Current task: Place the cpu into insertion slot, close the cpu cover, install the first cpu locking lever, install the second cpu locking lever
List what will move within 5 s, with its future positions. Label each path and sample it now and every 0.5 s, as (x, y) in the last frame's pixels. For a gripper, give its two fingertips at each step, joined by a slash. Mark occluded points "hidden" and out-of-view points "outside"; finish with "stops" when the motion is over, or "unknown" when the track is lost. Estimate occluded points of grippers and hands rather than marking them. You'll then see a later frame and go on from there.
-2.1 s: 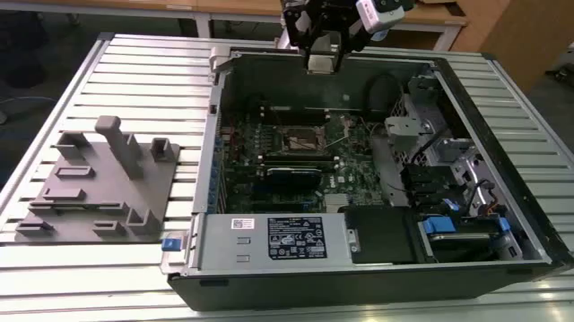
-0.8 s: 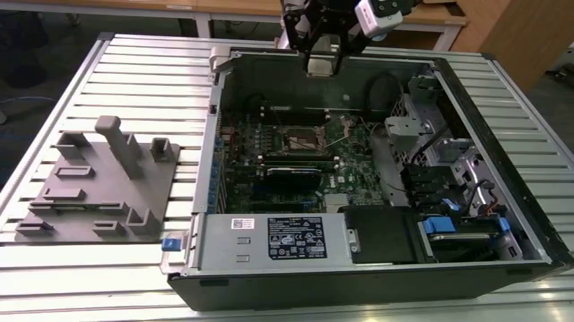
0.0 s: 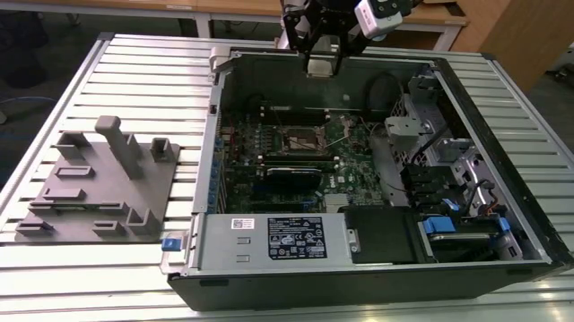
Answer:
silver cpu chip: (319, 68) (319, 69) (319, 70) (319, 70) (319, 73) (318, 75) (318, 75) (318, 75) (318, 77) (317, 81) (317, 83)
gripper: (331, 79)/(306, 78) (331, 80)/(305, 78) (330, 80)/(305, 79) (330, 81)/(305, 79) (330, 83)/(305, 81) (329, 85)/(305, 84) (329, 85)/(305, 84) (329, 85)/(305, 84) (329, 86)/(305, 85) (328, 90)/(304, 88) (327, 93)/(303, 92)

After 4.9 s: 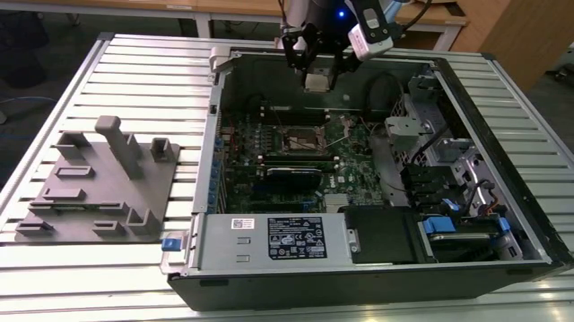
silver cpu chip: (317, 83) (317, 84) (316, 86) (315, 89) (314, 93) (314, 96) (314, 99) (313, 102) (312, 104) stops
gripper: (327, 93)/(303, 92) (327, 94)/(303, 92) (327, 95)/(303, 94) (326, 99)/(303, 97) (325, 102)/(302, 100) (325, 104)/(302, 103) (324, 107)/(301, 106) (323, 110)/(301, 109) (323, 113)/(300, 112) stops

